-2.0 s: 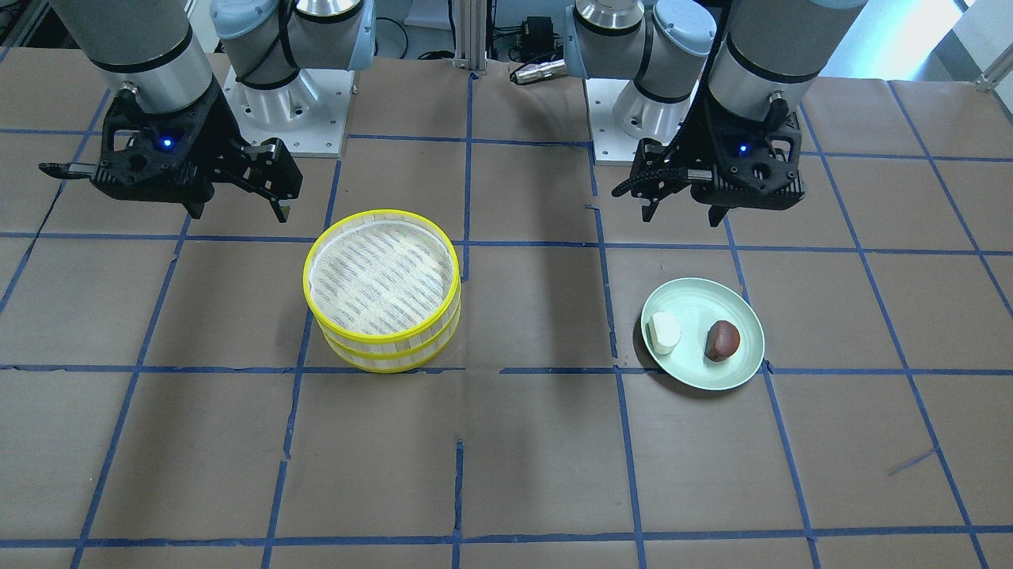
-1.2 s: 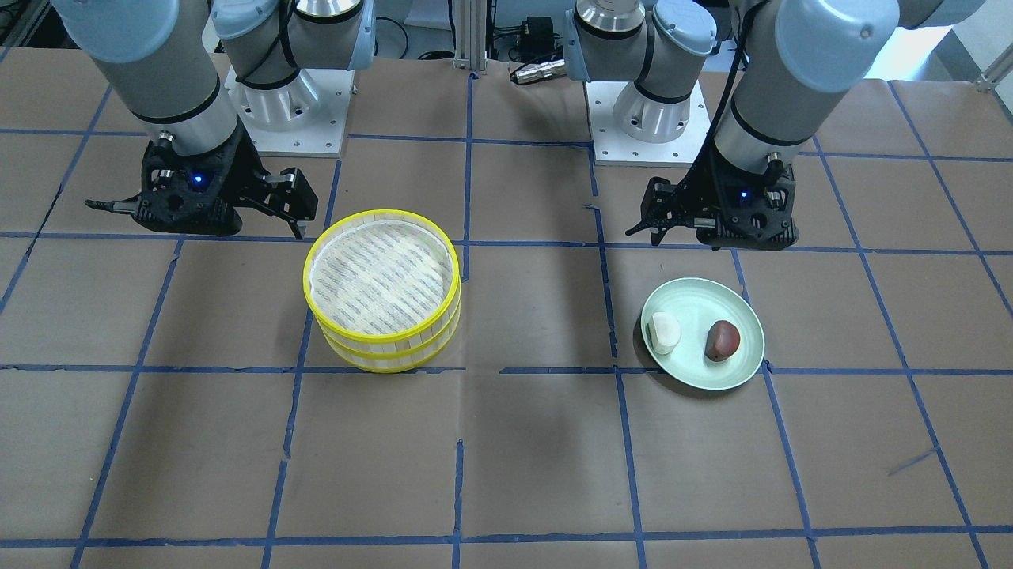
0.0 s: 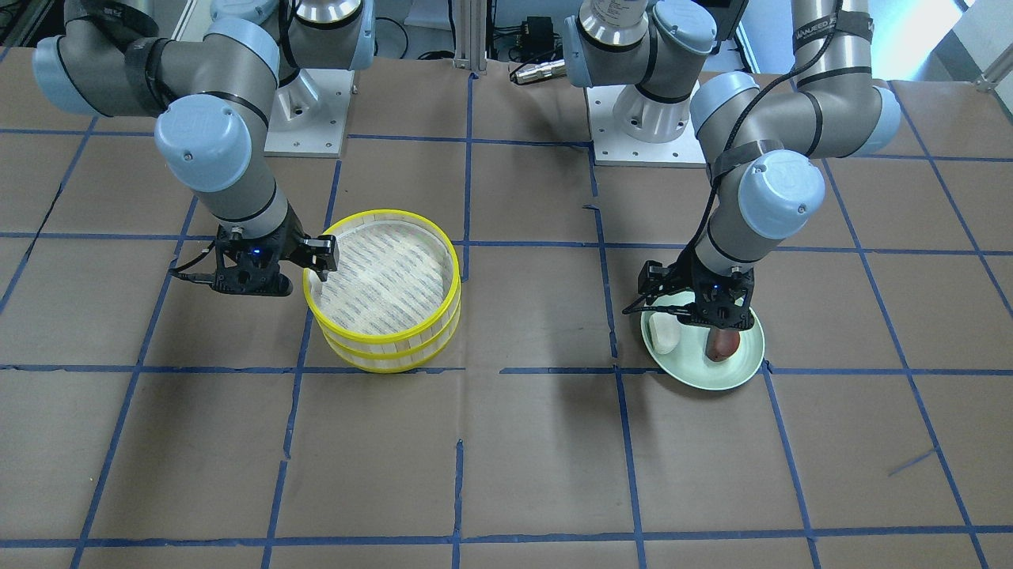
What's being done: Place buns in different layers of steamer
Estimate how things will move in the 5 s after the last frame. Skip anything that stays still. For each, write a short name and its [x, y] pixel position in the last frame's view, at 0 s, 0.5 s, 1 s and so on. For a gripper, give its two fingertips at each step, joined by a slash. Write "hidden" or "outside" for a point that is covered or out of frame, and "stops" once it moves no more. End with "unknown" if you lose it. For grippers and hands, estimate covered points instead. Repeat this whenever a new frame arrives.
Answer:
yellow-rimmed steamer layer: [383, 284] [381, 284] [377, 282] [365, 276] [350, 269] [326, 258] [283, 240] [261, 229] [270, 229] [285, 231] [316, 243]
white bun: [665, 332] [665, 332] [665, 332] [665, 332] [665, 332] [648, 332] [606, 332] [480, 318] [434, 315] [421, 317] [415, 318]
robot's left gripper: [694, 305]/[650, 300] [702, 306]/[658, 302] [697, 310]/[657, 306] [683, 315]/[652, 313] [672, 317]/[659, 316] [675, 319]/[671, 319] [638, 316]/[635, 316] [477, 291]/[475, 291] [412, 290]/[405, 290] [480, 308]/[431, 307] [621, 343]/[570, 344]
robot's right gripper: [323, 273]/[278, 271] [307, 275]/[299, 274] [304, 274]/[299, 273] [292, 260]/[286, 260] [272, 254]/[266, 254] [252, 247]/[246, 246] [199, 227]/[193, 227] [174, 222]/[168, 222] [178, 220]/[171, 220] [193, 219]/[187, 219] [238, 230]/[232, 230]

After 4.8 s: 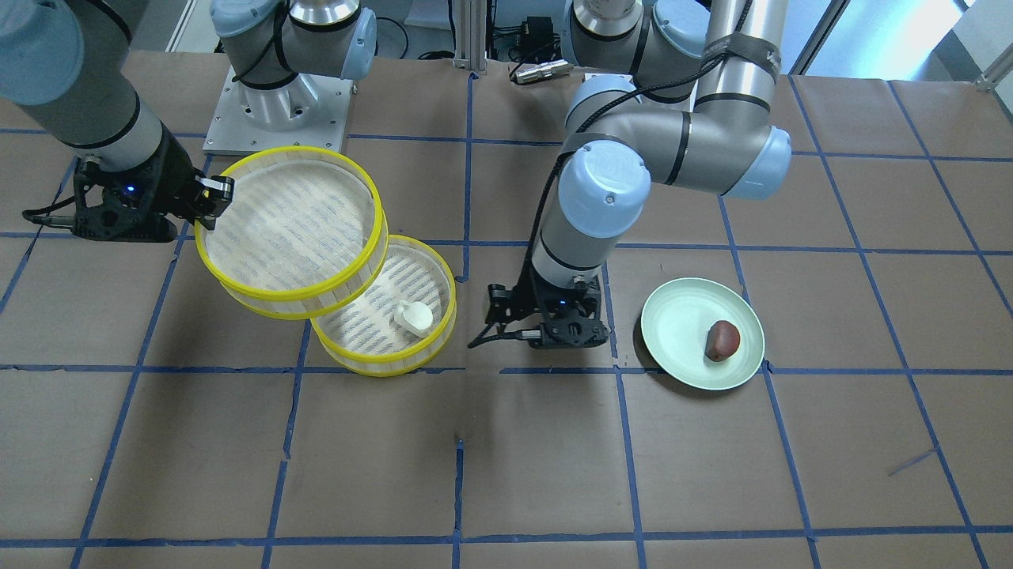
yellow-rimmed steamer layer: [293, 232] [340, 254] [356, 264] [368, 271] [377, 277] [376, 278] stops
brown bun: [722, 340] hidden hidden hidden [722, 340] [722, 338] [720, 323] [719, 321] [717, 319] [713, 317] [680, 311]
robot's left gripper: [552, 328]/[501, 330] [679, 350]/[629, 346] [742, 339]/[697, 332] [741, 337]/[700, 330] [734, 341]/[699, 336] [726, 336]/[719, 335] [727, 316]/[722, 316] [722, 307]/[718, 306] [721, 307]/[717, 307] [721, 309]/[717, 309] [710, 308]/[706, 307]
robot's right gripper: [213, 222]/[206, 222] [262, 238]/[256, 238] [297, 252]/[291, 252] [304, 259]/[299, 258] [306, 264]/[301, 263] [304, 265]/[299, 264] [301, 267]/[296, 267] [302, 272]/[296, 271] [304, 276]/[299, 276] [307, 274]/[302, 273] [317, 276]/[278, 273]

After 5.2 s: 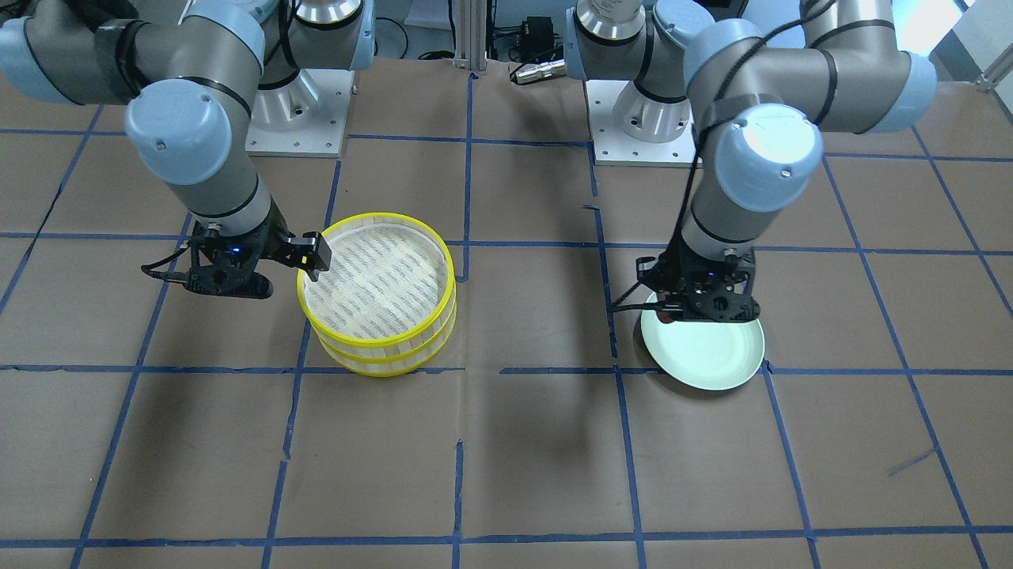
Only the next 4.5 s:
brown bun: [668, 308] [509, 273] [456, 273] [424, 280] stops
robot's left gripper: [671, 297]/[666, 297] [507, 259]/[503, 259] [416, 272]/[411, 272] [427, 262]/[394, 264] [498, 244]/[438, 247] [664, 211]/[593, 205] [733, 196]/[656, 190] stops
robot's right gripper: [311, 274]/[253, 269] [239, 238]/[167, 231] [206, 200]/[125, 193] [198, 196]/[115, 188] [209, 189]/[126, 182] [233, 185]/[150, 181] [246, 185]/[163, 182] stops

